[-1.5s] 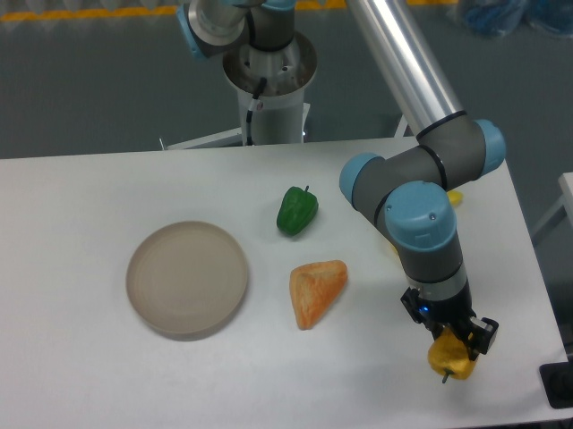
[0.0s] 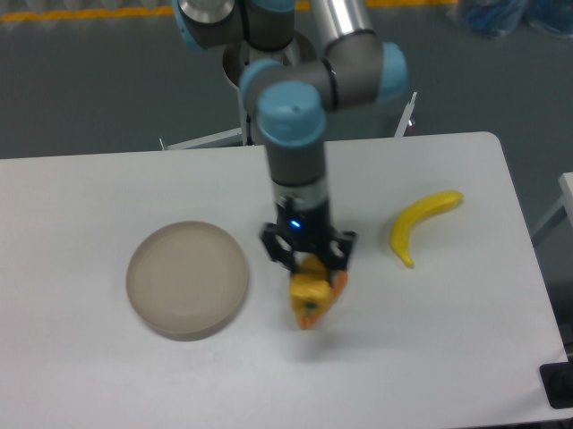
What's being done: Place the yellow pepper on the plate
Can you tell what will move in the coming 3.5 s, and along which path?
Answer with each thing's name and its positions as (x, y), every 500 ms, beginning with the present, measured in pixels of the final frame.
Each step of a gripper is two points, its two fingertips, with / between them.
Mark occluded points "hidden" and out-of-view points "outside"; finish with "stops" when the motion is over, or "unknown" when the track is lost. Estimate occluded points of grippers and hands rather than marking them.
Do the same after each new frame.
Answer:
yellow pepper: (311, 286) (240, 269) (186, 257) (189, 257) stops
gripper: (335, 287)/(313, 284) (216, 255)/(194, 252) (200, 258)/(181, 254) (204, 261)/(185, 257) (217, 261)/(171, 252) (301, 257)/(252, 250) (378, 255)/(329, 243) (415, 251)/(366, 237)

